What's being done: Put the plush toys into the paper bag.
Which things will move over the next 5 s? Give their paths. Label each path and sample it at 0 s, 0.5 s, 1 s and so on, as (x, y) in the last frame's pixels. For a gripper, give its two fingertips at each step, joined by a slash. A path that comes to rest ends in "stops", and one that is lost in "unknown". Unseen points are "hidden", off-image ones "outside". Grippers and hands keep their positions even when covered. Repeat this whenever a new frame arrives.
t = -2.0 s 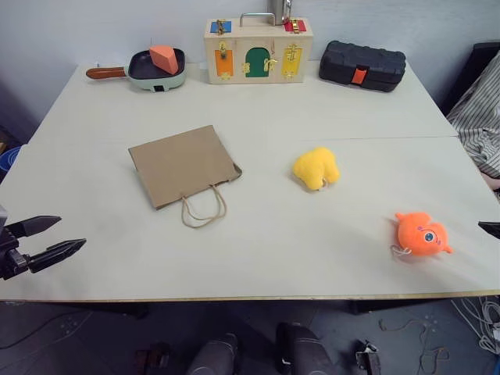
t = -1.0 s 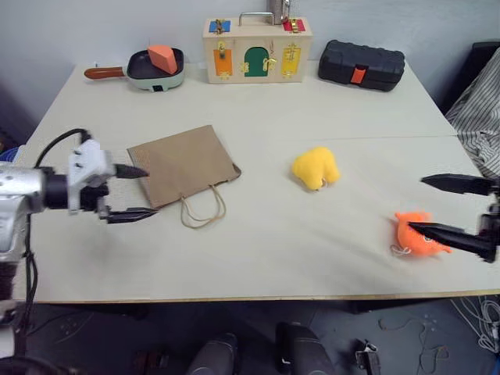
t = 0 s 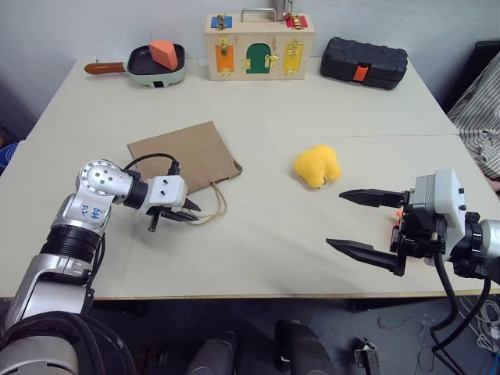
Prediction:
brown paper bag: (184, 166) (184, 166) (207, 177) (227, 184) (242, 190) (248, 194) (254, 197) (262, 201) (266, 203) (271, 199) (273, 200)
left gripper: (202, 210)/(200, 219) (202, 213)/(202, 216) (232, 195)/(233, 199) (260, 167)/(261, 171) (276, 150)/(277, 153) (281, 132)/(281, 136) (285, 119)/(286, 123) (298, 139)/(298, 143) (298, 142)/(299, 146) (287, 101)/(287, 105) (292, 139)/(293, 143)
right gripper: (338, 195)/(326, 240) (336, 199)/(323, 244) (339, 198)/(326, 242) (305, 179)/(287, 218) (280, 179)/(261, 209) (272, 190)/(259, 210) (266, 198)/(256, 211) (253, 196)/(245, 210) (243, 195)/(236, 209) (244, 196)/(238, 206) (287, 206)/(285, 209)

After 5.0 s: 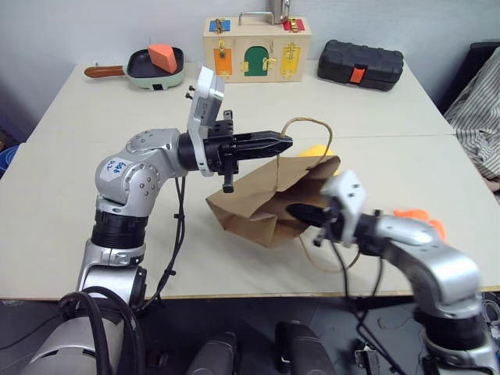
brown paper bag: (273, 200) (280, 202) (278, 200) (278, 200) (279, 197) (268, 189) (257, 185) (250, 185) (249, 187) (245, 187) (244, 187)
orange plush toy: (421, 233) (421, 233) (421, 233) (416, 233) (339, 184) (305, 194) (276, 197) (257, 195) (250, 199) stops
left gripper: (292, 139)/(293, 143) (294, 144)/(295, 148) (292, 143)/(293, 147) (289, 143)/(290, 147) (288, 141)/(289, 145) (290, 146)/(290, 150) (294, 151)/(294, 155) (273, 134)/(274, 138) (260, 134)/(261, 138) (262, 132)/(262, 136) (265, 132)/(266, 136)
right gripper: (287, 206)/(285, 209) (412, 195)/(409, 199) (440, 228)/(408, 237) (426, 234)/(403, 243) (344, 191)/(338, 196) (305, 195)/(299, 201) (268, 193)/(263, 199) (259, 186)/(244, 207) (307, 172)/(286, 193) (324, 152)/(305, 160) (318, 158)/(308, 164)

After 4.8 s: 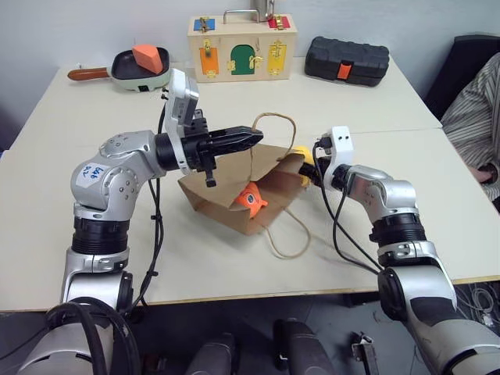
brown paper bag: (243, 187) (246, 185) (246, 185) (237, 177) (238, 176) (245, 178) (246, 179) (266, 169) (273, 172) (281, 174) (287, 177)
orange plush toy: (245, 199) (249, 197) (247, 195) (241, 188) (241, 186) (244, 188) (245, 188) (264, 179) (270, 181) (277, 183) (282, 185)
yellow plush toy: (302, 166) (340, 165) (266, 188) (261, 178) (263, 178) (267, 183) (269, 184) (287, 162) (293, 162) (299, 162) (303, 162)
left gripper: (262, 132)/(263, 136) (270, 131)/(270, 135) (275, 134)/(276, 138) (277, 134)/(277, 138) (274, 133)/(274, 137) (270, 131)/(270, 135) (272, 131)/(273, 135) (272, 126)/(273, 130) (255, 123)/(260, 136) (239, 120)/(248, 142) (219, 127)/(230, 157)
right gripper: (301, 158)/(289, 166) (344, 158)/(336, 162) (269, 180)/(262, 184) (258, 170)/(252, 176) (287, 189)/(274, 198) (323, 224)/(302, 234) (281, 231)/(279, 234) (323, 167)/(321, 170) (345, 162)/(340, 168) (368, 157)/(360, 167) (387, 164)/(376, 180)

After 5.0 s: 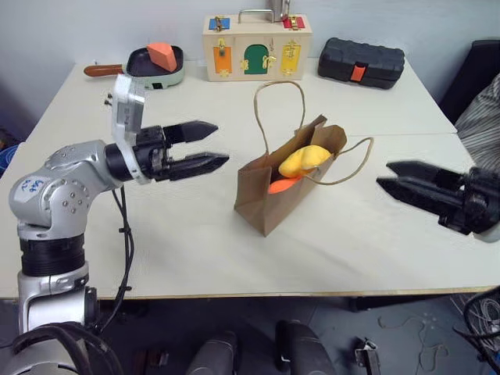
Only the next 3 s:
brown paper bag: (287, 177) (286, 174) (286, 172) (289, 172) (298, 194) (305, 212) (308, 216)
orange plush toy: (282, 185) hidden hidden hidden hidden hidden (288, 221)
yellow plush toy: (303, 162) (300, 160) (297, 158) (300, 157) (316, 184) (324, 207) (323, 216)
left gripper: (219, 127)/(230, 157) (230, 147)/(245, 176) (242, 166)/(261, 194) (253, 177)/(266, 193) (260, 188)/(263, 195) (249, 196)/(249, 208) (230, 201)/(227, 221)
right gripper: (387, 164)/(376, 180) (340, 178)/(332, 189) (292, 193)/(289, 197) (276, 198)/(275, 201) (327, 209)/(325, 212) (381, 215)/(378, 224) (416, 215)/(412, 233)

